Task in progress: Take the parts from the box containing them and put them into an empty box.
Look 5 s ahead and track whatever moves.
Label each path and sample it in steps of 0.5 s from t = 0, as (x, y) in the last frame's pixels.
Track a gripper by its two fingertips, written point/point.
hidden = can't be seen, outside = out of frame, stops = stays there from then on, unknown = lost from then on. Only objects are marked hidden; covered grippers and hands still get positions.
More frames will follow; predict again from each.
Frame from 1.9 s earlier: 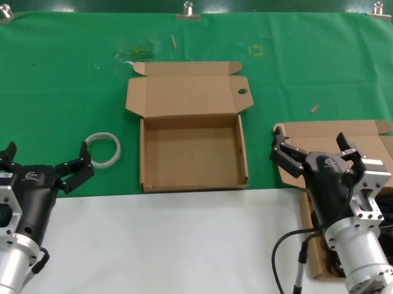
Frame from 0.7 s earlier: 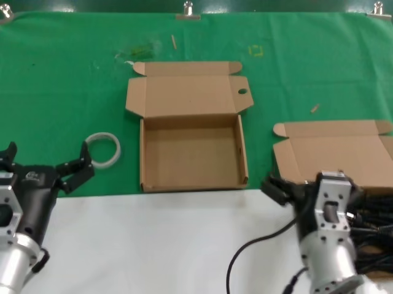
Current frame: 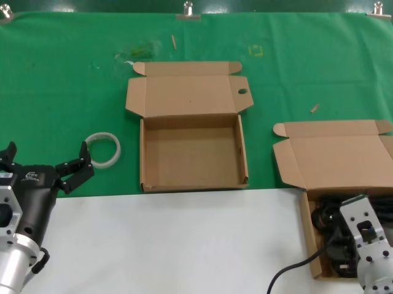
bundled black power cord: (362, 216) (362, 216) (362, 216) (362, 216) (361, 217) (359, 217) (355, 209) (342, 187) (290, 145) (236, 131) (189, 121)
robot's right gripper: (339, 232)/outside (350, 249)/outside (376, 248)/outside (388, 243)/outside (389, 236)/outside outside (392, 222)/outside (374, 212)/(378, 208) (319, 168)/(322, 164) (253, 143)/(256, 139) (213, 140)/(216, 136)

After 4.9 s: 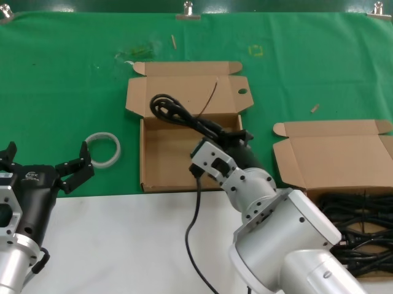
bundled black power cord: (189, 121) (187, 125) (201, 137) (196, 152) (196, 155) (202, 156) (210, 150) (214, 144) stops
robot's right gripper: (216, 139)/(219, 135) (209, 143)/(212, 139) (207, 145)/(213, 138) (204, 150)/(219, 134) (203, 159)/(231, 128) (207, 153)/(252, 118) (223, 136)/(279, 112) (242, 124)/(304, 111) (261, 120)/(324, 116) (278, 125)/(340, 128) (281, 128)/(343, 132)

